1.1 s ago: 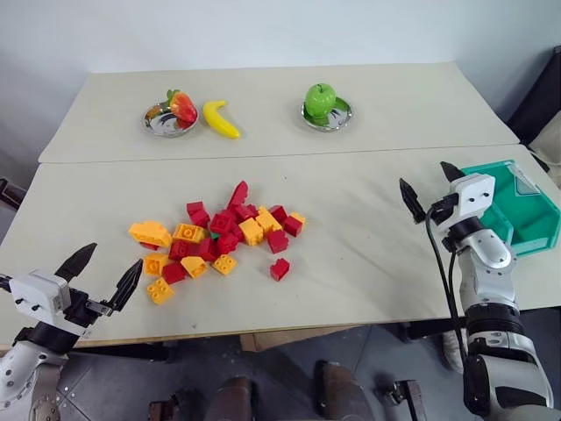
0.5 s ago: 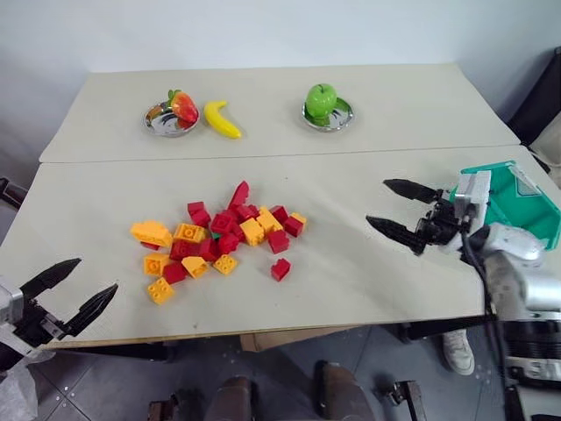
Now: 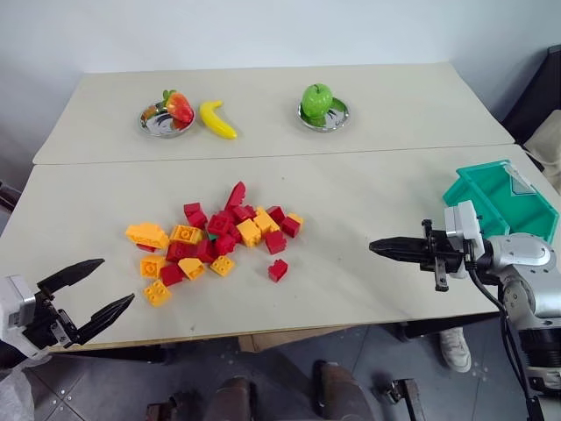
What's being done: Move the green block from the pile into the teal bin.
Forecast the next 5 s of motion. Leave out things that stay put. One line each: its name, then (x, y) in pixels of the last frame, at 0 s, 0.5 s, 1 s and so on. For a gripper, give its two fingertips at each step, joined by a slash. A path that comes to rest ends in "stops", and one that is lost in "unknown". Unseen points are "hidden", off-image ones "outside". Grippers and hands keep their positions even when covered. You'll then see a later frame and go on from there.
green block: (213, 232) (215, 231) (216, 231) hidden (221, 218) (221, 218) (221, 218) (216, 219) (217, 217) (213, 217) (261, 224)
small red block: (219, 225) (221, 224) (223, 222) (219, 213) (211, 203) (211, 203) (211, 203) (206, 205) (209, 204) hidden hidden
left gripper: (104, 260)/(134, 294) (144, 273)/(157, 288) (203, 258)/(205, 262) (245, 218)/(246, 222) (212, 210)/(218, 218) (173, 223)/(190, 240) (133, 235)/(162, 263) (209, 216)/(221, 239) (218, 203)/(231, 225) (217, 203)/(226, 220) (265, 198)/(272, 223)
right gripper: (369, 248)/(370, 244) (372, 256)/(375, 235) (370, 257)/(378, 220) (363, 249)/(376, 209) (359, 247)/(373, 208) (351, 245)/(363, 205) (343, 244)/(353, 203) (342, 242)/(352, 203) (346, 246)/(360, 207) (351, 244)/(367, 203) (378, 248)/(402, 212)

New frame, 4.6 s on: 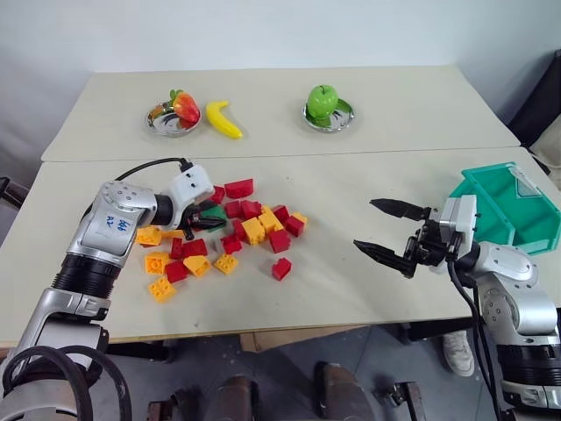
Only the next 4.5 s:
green block: (213, 217) (273, 226) (333, 235) (367, 240) (362, 239) (362, 239) (401, 225) (499, 192) (535, 215) hidden
left gripper: (217, 203)/(226, 222) (277, 197)/(284, 223) (337, 192)/(341, 225) (325, 196)/(331, 234) (206, 213)/(218, 256) (212, 223)/(227, 267) (223, 221)/(239, 264) (239, 201)/(257, 241) (247, 198)/(265, 237) (216, 201)/(238, 238)
right gripper: (353, 241)/(370, 202) (384, 250)/(410, 214) (415, 259)/(450, 227) (431, 266)/(465, 234) (423, 268)/(444, 233) (374, 258)/(383, 226) (390, 238)/(400, 213) (479, 198)/(507, 184) (535, 193)/(559, 176) (467, 206)/(492, 178)

